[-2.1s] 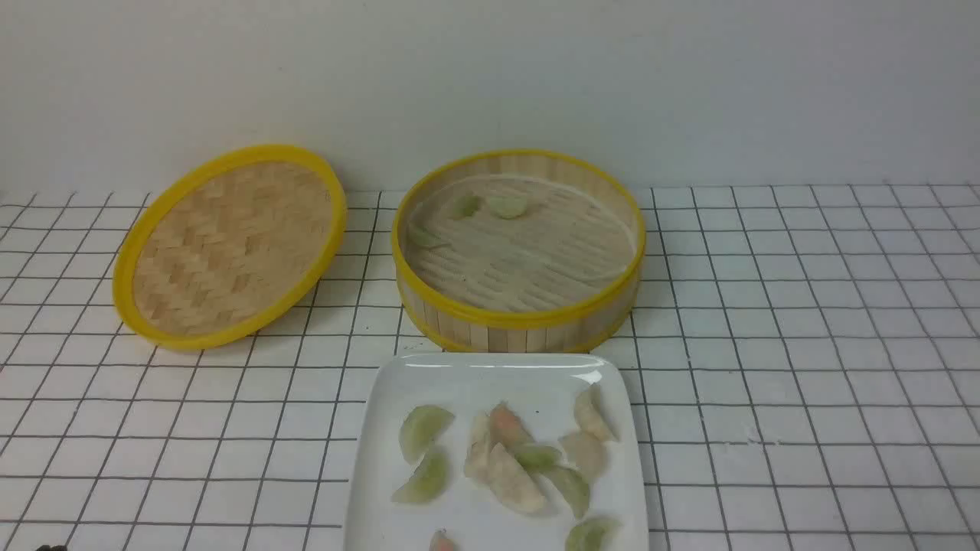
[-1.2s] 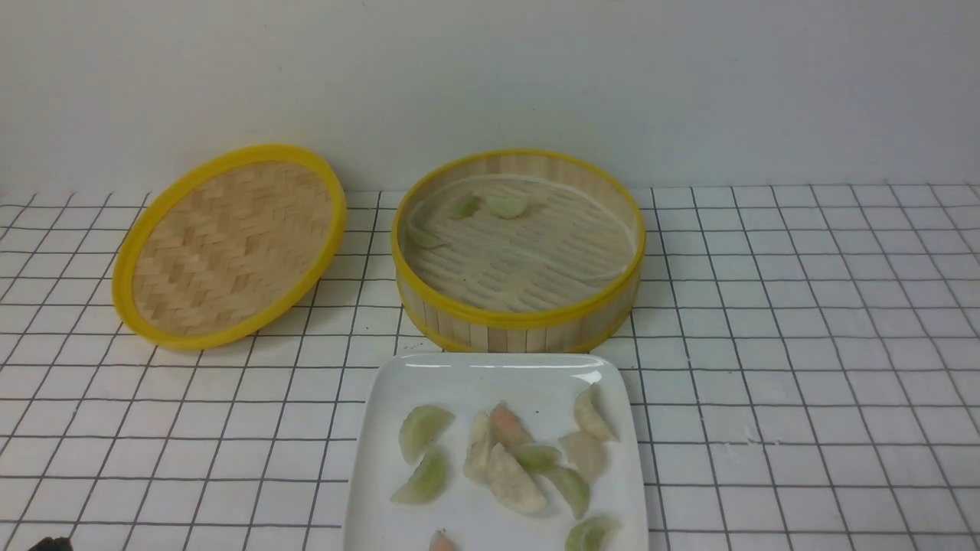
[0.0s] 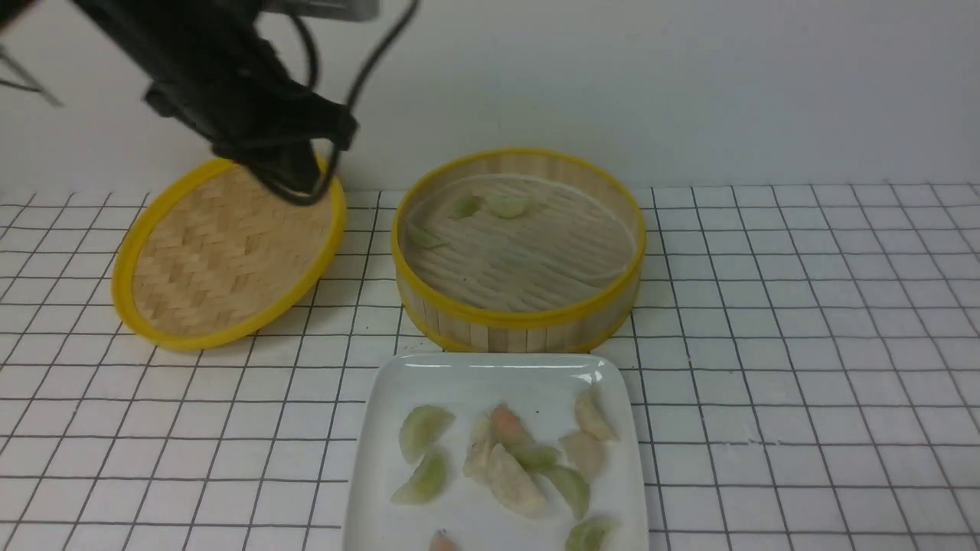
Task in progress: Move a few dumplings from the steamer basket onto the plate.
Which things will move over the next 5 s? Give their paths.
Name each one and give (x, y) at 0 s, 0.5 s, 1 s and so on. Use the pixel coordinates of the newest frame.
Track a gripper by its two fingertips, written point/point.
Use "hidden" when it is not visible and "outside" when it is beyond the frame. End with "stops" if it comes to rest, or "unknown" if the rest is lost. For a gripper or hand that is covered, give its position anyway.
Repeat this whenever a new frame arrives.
green dumpling: (424, 236) (424, 236) hidden hidden (456, 218) (468, 222) (456, 303) (467, 467) stops
robot's left gripper: (306, 181)/(306, 181) (424, 197)/(425, 198) (411, 220)/(437, 242) (416, 230)/(429, 241) (473, 191)/(473, 191) (494, 177)/(494, 177) (462, 277)/(462, 277) (454, 420)/(467, 428) (451, 192)/(468, 196) (452, 193)/(478, 205) (449, 199)/(474, 210)

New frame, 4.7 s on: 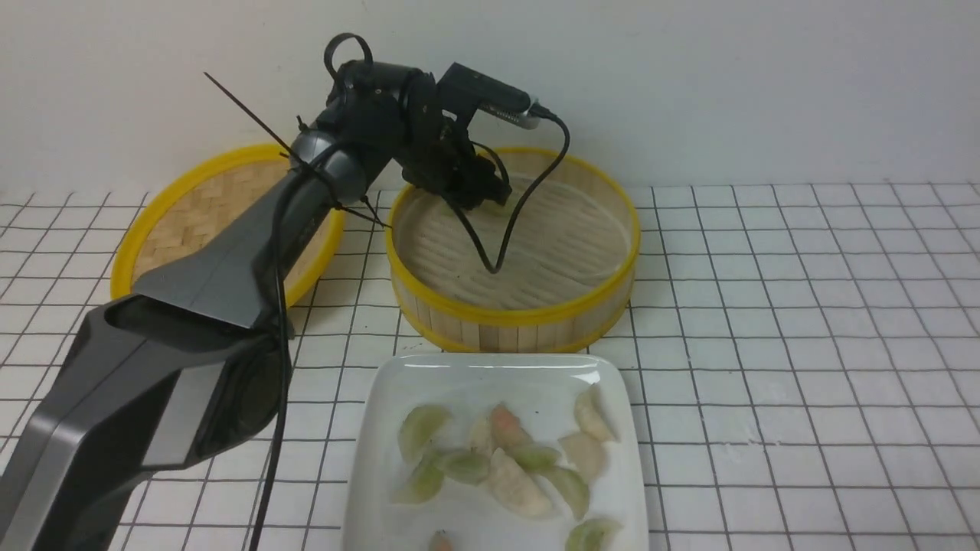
robot's left gripper: (453, 181)/(480, 194) (454, 207)/(463, 212) (449, 73)/(462, 76) (440, 381)/(454, 388) (459, 506)/(487, 529) (456, 241)/(503, 253) (460, 189)/(496, 195) (483, 197)/(514, 208) (498, 206)/(513, 212) (473, 136)/(491, 140) (425, 335)/(447, 343)

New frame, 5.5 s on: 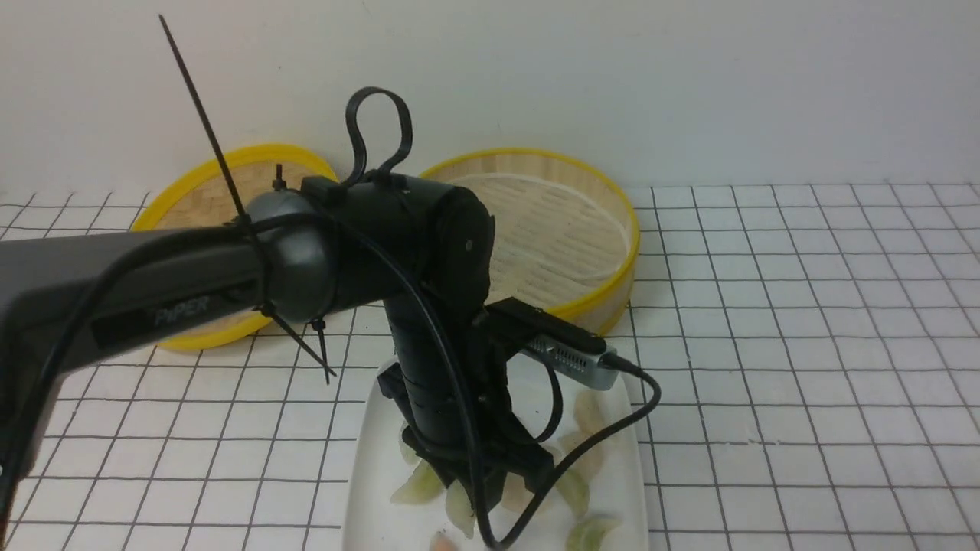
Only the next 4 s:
robot's left gripper: (465, 486)/(486, 501) (440, 456)/(474, 478) (417, 293)/(417, 293) (330, 305)/(330, 305) (35, 274)/(35, 274) (57, 534)/(57, 534) outside stops

